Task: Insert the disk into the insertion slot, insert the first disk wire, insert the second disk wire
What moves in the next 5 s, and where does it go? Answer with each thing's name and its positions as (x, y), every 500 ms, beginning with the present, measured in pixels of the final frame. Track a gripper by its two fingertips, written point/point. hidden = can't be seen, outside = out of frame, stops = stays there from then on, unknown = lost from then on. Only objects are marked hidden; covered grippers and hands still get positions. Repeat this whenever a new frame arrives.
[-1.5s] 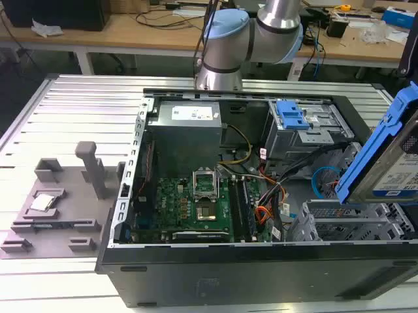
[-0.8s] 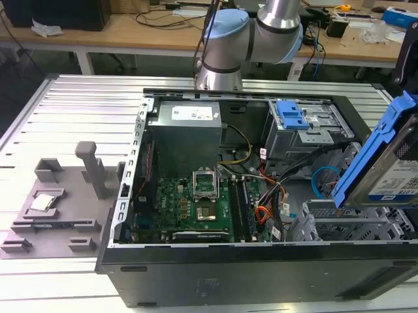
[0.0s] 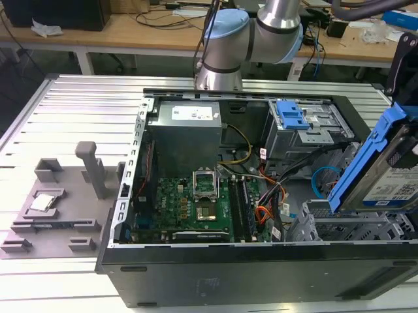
hard disk in blue caddy: (389, 167) (381, 170) (372, 173) (366, 177) (363, 180) (360, 184) (356, 188) (354, 190) (353, 192) (352, 194) (350, 196)
gripper: (383, 144)/(396, 162) (372, 148)/(383, 166) (364, 149)/(375, 167) (356, 153)/(366, 170) (354, 155)/(363, 172) (351, 160)/(360, 177) (346, 167)/(355, 184) (344, 169)/(353, 186) (343, 171)/(352, 188) (342, 173)/(351, 190) (341, 174)/(349, 191)

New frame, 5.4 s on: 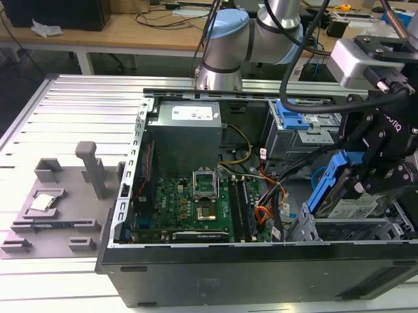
hard disk in blue caddy: (349, 197) (348, 200) (346, 203) (343, 208) (339, 215) (335, 222) (331, 230) stops
gripper: (340, 177)/(347, 193) (338, 178)/(346, 195) (338, 178)/(346, 195) (338, 176)/(347, 197) (337, 174)/(349, 199) (340, 182)/(344, 191) (342, 186)/(342, 187) (342, 186)/(342, 187) (358, 185)/(359, 186) (363, 180)/(363, 181) (362, 182)/(362, 182)

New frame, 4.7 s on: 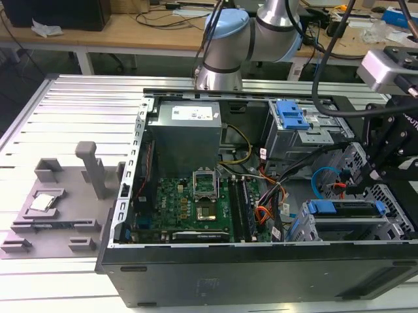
red and orange power cable: (340, 186) (340, 186) (340, 186) (340, 186) (340, 186) (342, 189) (344, 192) stops
gripper: (362, 181)/(362, 182) (361, 181)/(363, 184) (357, 179)/(363, 191) (355, 183)/(361, 194) (354, 184)/(360, 196) (356, 188)/(358, 193) (359, 194)/(361, 199) stops

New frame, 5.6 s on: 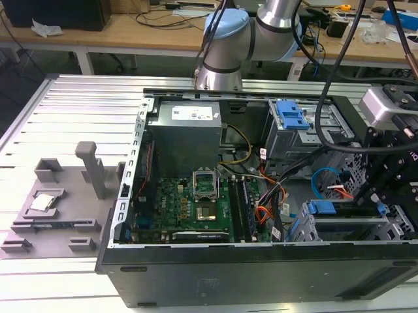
gripper: (361, 198)/(364, 202) (360, 199)/(363, 204) (360, 200)/(362, 204) (359, 197)/(363, 206) (365, 190)/(370, 199) (370, 188)/(372, 192) (377, 182)/(378, 182) (378, 181)/(378, 182) (378, 181)/(378, 182) (374, 175)/(381, 187) (361, 168)/(367, 180)

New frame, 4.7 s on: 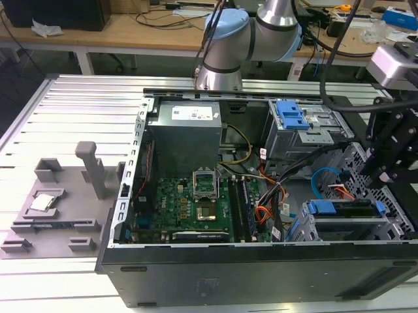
gripper: (366, 173)/(373, 185) (357, 166)/(363, 177) (346, 167)/(352, 178) (341, 169)/(348, 180) (339, 169)/(345, 181) (341, 173)/(343, 177) (341, 174)/(343, 178) (343, 177)/(345, 181) (344, 180)/(346, 183) (345, 183)/(347, 187) (345, 188)/(347, 192)

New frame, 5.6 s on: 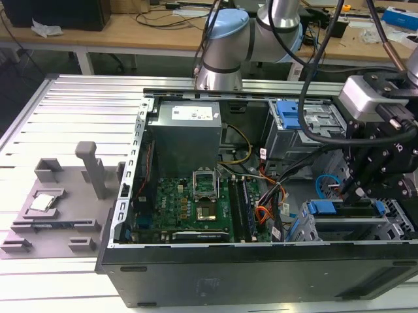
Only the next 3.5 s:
gripper: (347, 192)/(349, 196) (347, 194)/(349, 198) (347, 196)/(349, 200) (347, 196)/(350, 200) (348, 198)/(350, 201) (347, 200)/(349, 204) stops

